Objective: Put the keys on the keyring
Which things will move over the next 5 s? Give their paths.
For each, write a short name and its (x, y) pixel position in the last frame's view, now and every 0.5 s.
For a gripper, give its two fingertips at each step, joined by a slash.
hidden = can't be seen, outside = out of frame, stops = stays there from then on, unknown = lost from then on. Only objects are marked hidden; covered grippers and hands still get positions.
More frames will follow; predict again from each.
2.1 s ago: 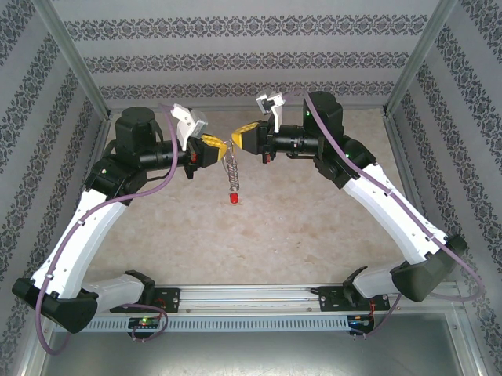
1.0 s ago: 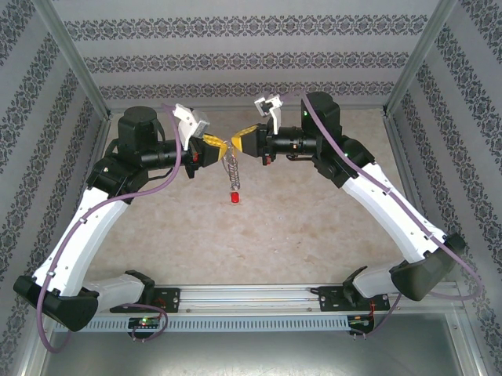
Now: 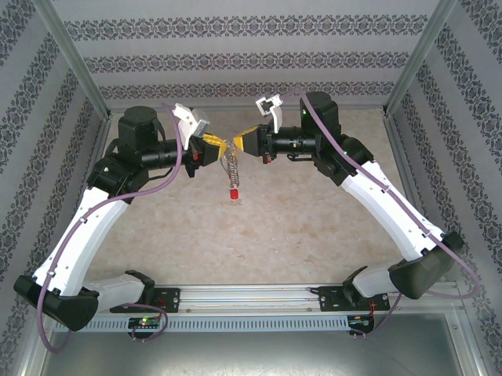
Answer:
metal holder with keyrings: (231, 164) (230, 162) (230, 156) (229, 147) (228, 139) (225, 134) (225, 132) (224, 134) (225, 144) (228, 161) (230, 172)
red-capped key: (234, 193) (233, 193) (232, 187) (232, 182) (233, 178) (230, 174) (231, 169) (226, 167) (227, 177) (229, 197) (232, 208)
yellow-capped key: (233, 150) (232, 149) (231, 143) (231, 134) (231, 125) (228, 121) (230, 121) (231, 123) (232, 131) (236, 151) (238, 164)
robot's left gripper: (226, 146)/(226, 146) (225, 144)/(225, 144) (225, 141)/(225, 141) (226, 129)/(226, 129) (223, 110)/(223, 110) (219, 101)/(219, 101) (220, 103)/(220, 103) (219, 102)/(219, 102) (219, 108)/(221, 113) (210, 131)/(214, 139) (220, 148)/(224, 158)
robot's right gripper: (236, 140)/(236, 140) (234, 141)/(235, 140) (236, 138)/(240, 136) (247, 128)/(252, 118) (238, 113)/(242, 102) (230, 116)/(234, 104) (226, 107)/(230, 94) (223, 102)/(223, 101) (224, 109)/(224, 108) (232, 126)/(233, 126) (230, 155)/(230, 154)

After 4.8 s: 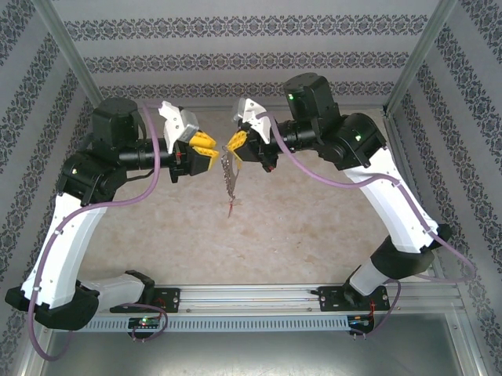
metal holder with keyrings: (230, 172) (231, 174) (232, 176) (231, 171) (227, 160) (227, 159) (228, 156) (226, 157) (226, 159) (230, 165) (231, 171)
red-capped key: (231, 209) (235, 207) (238, 206) (238, 198) (230, 194) (229, 198) (233, 189) (231, 189) (230, 191) (230, 192) (233, 200)
yellow-capped key: (238, 163) (238, 165) (238, 168) (236, 162) (232, 149) (233, 147) (234, 147) (231, 146) (232, 149) (235, 156) (236, 161)
robot's left gripper: (216, 145)/(219, 155) (224, 150)/(227, 158) (227, 158)/(227, 158) (226, 154)/(226, 154) (223, 139)/(223, 139) (224, 136)/(224, 136) (225, 134)/(225, 134) (224, 133)/(224, 133) (218, 129)/(222, 138) (220, 137)/(224, 146) (227, 144)/(230, 153)
robot's right gripper: (230, 149)/(230, 148) (230, 156)/(230, 155) (230, 156)/(230, 155) (229, 156)/(231, 144) (240, 136)/(243, 127) (232, 135)/(235, 125) (229, 135)/(229, 133) (227, 134)/(227, 133) (226, 138)/(226, 137) (233, 146)/(233, 145) (233, 152)/(233, 151)

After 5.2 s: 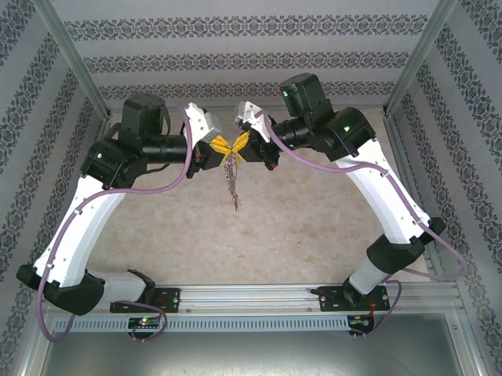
metal holder with keyrings: (231, 173) (229, 166) (228, 159) (231, 153) (227, 154) (228, 152) (224, 153) (217, 151) (222, 154) stops
red-capped key: (236, 204) (234, 197) (232, 190) (242, 187) (226, 190) (234, 184) (228, 186) (204, 180) (225, 186) (222, 186) (228, 187)
yellow-capped key: (236, 162) (234, 154) (232, 146) (234, 139) (233, 139) (233, 138) (231, 143) (228, 141) stops
robot's left gripper: (229, 148)/(230, 152) (230, 150)/(230, 150) (227, 138)/(227, 138) (224, 127)/(224, 127) (224, 127)/(224, 127) (224, 127)/(224, 127) stops
robot's right gripper: (233, 152)/(234, 152) (234, 153)/(234, 150) (243, 142)/(247, 132) (239, 127)/(242, 119) (235, 127)/(237, 121) (235, 126)/(235, 125) (234, 130)/(234, 129) (228, 132)/(228, 132) (229, 135)/(233, 125) (228, 134)/(232, 123) (231, 133)/(236, 120)

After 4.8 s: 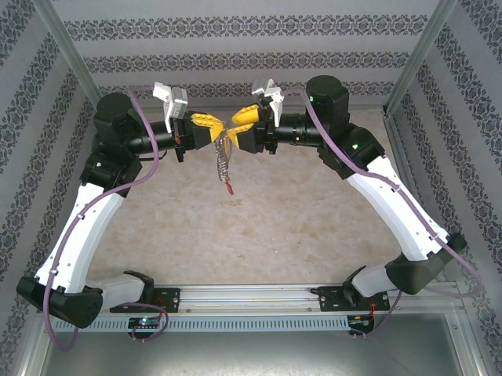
metal holder with keyrings: (223, 154) (223, 150) (220, 151) (222, 151) (225, 152) (233, 160) (238, 169) (236, 174) (236, 175) (235, 164) (236, 159)
red-capped key: (229, 188) (227, 185) (223, 184) (224, 185) (225, 186) (236, 194) (243, 199) (239, 202) (238, 206) (238, 195) (238, 192)
yellow-capped key: (227, 144) (225, 141) (226, 141) (228, 140) (231, 140) (238, 150) (242, 160) (242, 163) (241, 163) (239, 156) (240, 150)
robot's left gripper: (222, 125)/(222, 125) (220, 124)/(220, 124) (220, 123)/(220, 123) (219, 122)/(219, 122) (218, 121)/(220, 127) (218, 130)/(222, 140) (231, 144)/(234, 154) (236, 150)/(237, 157) (236, 155)/(236, 155) (231, 142)/(231, 142) (234, 134)/(234, 134)
robot's right gripper: (229, 133)/(233, 121) (233, 132)/(239, 117) (224, 131)/(227, 122) (222, 127)/(222, 127) (224, 130)/(224, 129) (238, 139)/(239, 138) (242, 153)/(242, 153) (241, 157)/(241, 156) (240, 157)/(240, 156) (253, 139)/(256, 132) (248, 134)/(249, 129)

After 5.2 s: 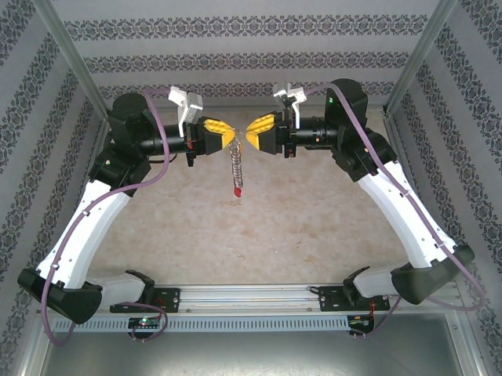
metal holder with keyrings: (236, 159) (236, 159) (233, 157) (231, 158) (234, 156) (234, 154) (231, 154) (232, 153) (237, 158) (238, 172) (237, 179)
red-capped key: (238, 192) (240, 197) (235, 188) (232, 188) (237, 190) (235, 187) (230, 186) (232, 186) (242, 193) (238, 202) (237, 207)
yellow-capped key: (241, 147) (240, 146) (238, 143) (236, 143) (239, 150) (238, 142) (238, 143) (240, 144) (243, 148) (243, 162) (242, 169)
robot's left gripper: (234, 133)/(234, 133) (234, 132)/(234, 132) (234, 132)/(234, 132) (233, 131)/(233, 131) (233, 129)/(233, 129) (232, 126)/(232, 126) (231, 125)/(231, 125) (231, 125)/(232, 131) (225, 132)/(229, 145) (233, 148)/(236, 160) (235, 153)/(237, 163)
robot's right gripper: (247, 137)/(248, 131) (242, 140)/(243, 131) (239, 138)/(239, 138) (236, 138)/(236, 134) (237, 134)/(239, 124) (236, 133)/(238, 123) (235, 130)/(235, 129) (236, 132)/(236, 131) (244, 137)/(244, 136) (245, 160)/(245, 160) (239, 160)/(239, 159)

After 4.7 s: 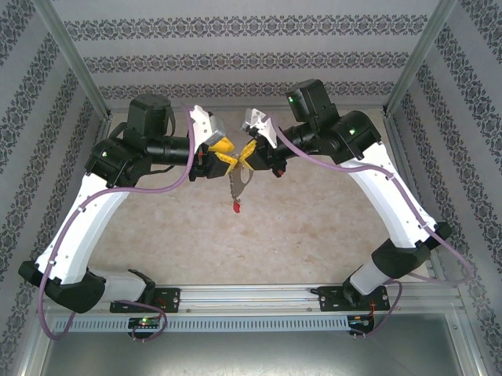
metal holder with keyrings: (238, 178) (236, 179) (236, 181) (236, 180) (233, 174) (230, 169) (228, 165) (228, 163) (231, 161) (233, 159) (231, 157)
red-capped key: (236, 206) (238, 208) (239, 208) (239, 206) (233, 206) (229, 202) (229, 194) (231, 193) (237, 196) (240, 198) (234, 192)
yellow-capped key: (243, 168) (242, 170) (241, 171) (240, 169) (238, 164) (237, 158) (235, 154) (236, 150) (237, 146) (239, 142) (239, 141)
robot's left gripper: (234, 150)/(237, 162) (236, 160)/(236, 160) (235, 160)/(235, 160) (234, 155)/(234, 155) (233, 150)/(233, 150) (234, 139)/(234, 139) (234, 134)/(234, 134) (233, 134)/(233, 134) (231, 132)/(231, 132) stops
robot's right gripper: (241, 161)/(241, 160) (239, 161)/(239, 160) (239, 162)/(239, 160) (239, 161)/(240, 158) (238, 156)/(238, 156) (236, 149)/(237, 148) (235, 146)/(235, 145) (238, 142)/(238, 142) (239, 136)/(239, 136) stops

